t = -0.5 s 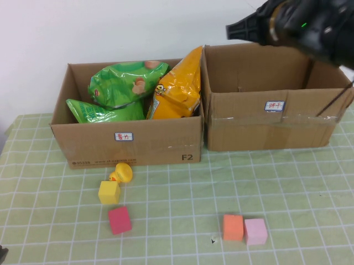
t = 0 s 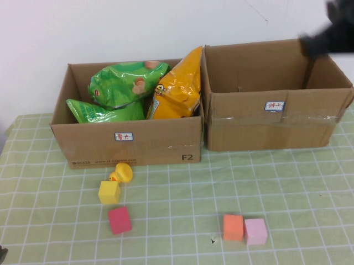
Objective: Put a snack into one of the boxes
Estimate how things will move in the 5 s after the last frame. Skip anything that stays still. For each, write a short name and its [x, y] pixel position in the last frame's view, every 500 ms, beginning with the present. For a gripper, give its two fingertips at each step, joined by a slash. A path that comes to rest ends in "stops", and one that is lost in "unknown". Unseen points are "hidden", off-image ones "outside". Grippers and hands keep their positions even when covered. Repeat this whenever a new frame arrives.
left gripper: [1, 246]/[8, 250] [1, 246]/[8, 250] [1, 246]/[8, 250] [1, 246]/[8, 250] [5, 245]/[12, 248] [22, 237]/[28, 241] [25, 236]/[32, 239] [16, 241]/[23, 244] outside outside outside

